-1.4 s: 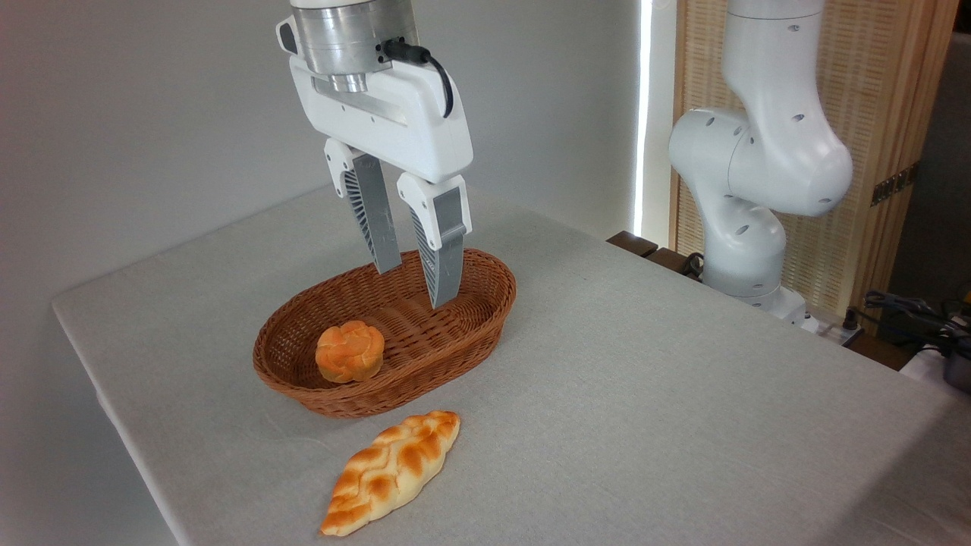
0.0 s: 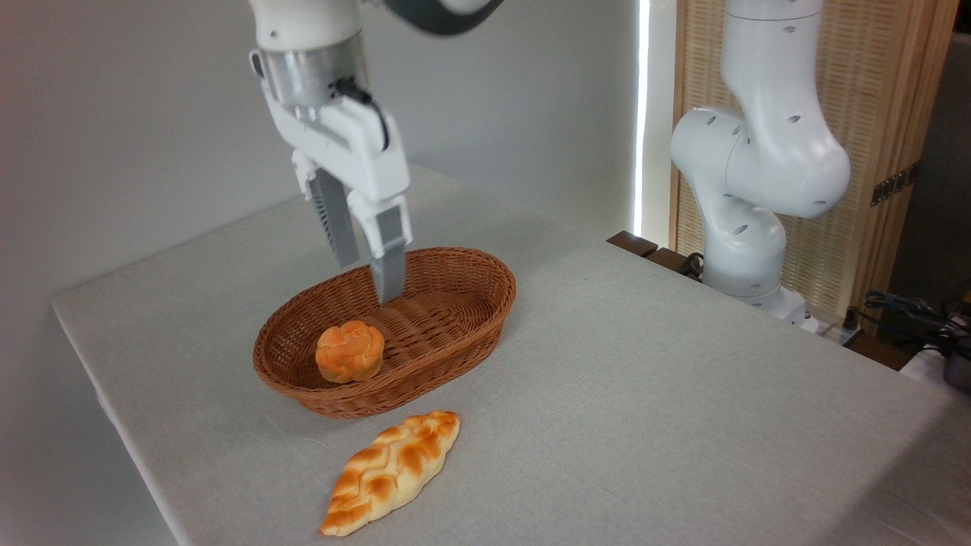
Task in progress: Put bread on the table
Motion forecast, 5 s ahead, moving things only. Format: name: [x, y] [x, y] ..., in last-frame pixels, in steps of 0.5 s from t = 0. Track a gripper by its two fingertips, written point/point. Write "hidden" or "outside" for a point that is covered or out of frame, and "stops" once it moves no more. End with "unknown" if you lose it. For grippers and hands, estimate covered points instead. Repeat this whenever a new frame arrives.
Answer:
round orange bread roll: [350, 352] [350, 352] [350, 346] [350, 347] [350, 346] [396, 304] [476, 329] [522, 374] [530, 395] [537, 405] [540, 409]
robot gripper: [347, 264]/[391, 299] [326, 308]/[358, 346] [334, 338]/[358, 376] [338, 346]/[355, 372] [343, 349]/[350, 362] [387, 306]/[399, 318] [467, 332]/[479, 345] [513, 380]/[524, 394] [506, 374]/[525, 394] [477, 310]/[513, 348] [425, 275]/[472, 316]

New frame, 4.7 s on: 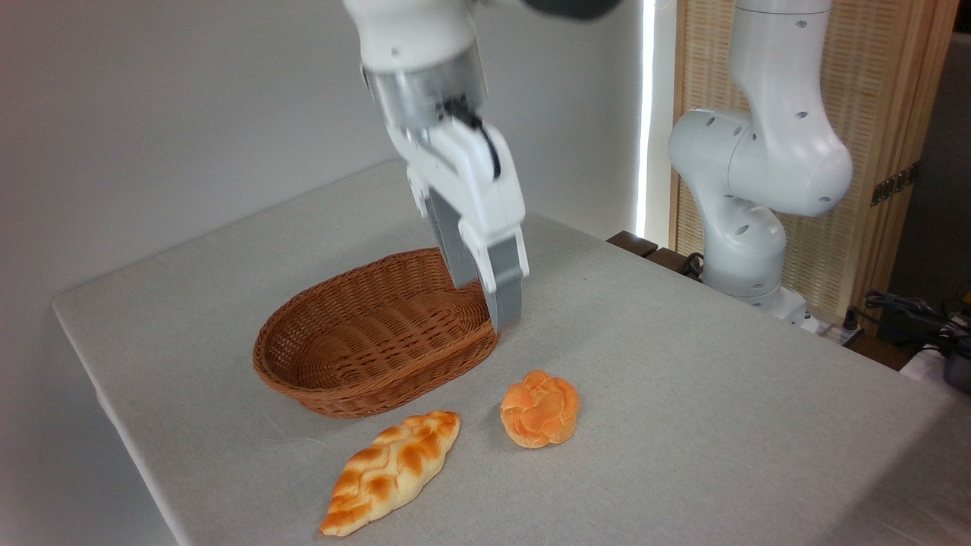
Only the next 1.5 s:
robot gripper: [466, 285]/[508, 329] [397, 269]/[448, 307] [374, 267]/[428, 306] [391, 268]/[447, 306]

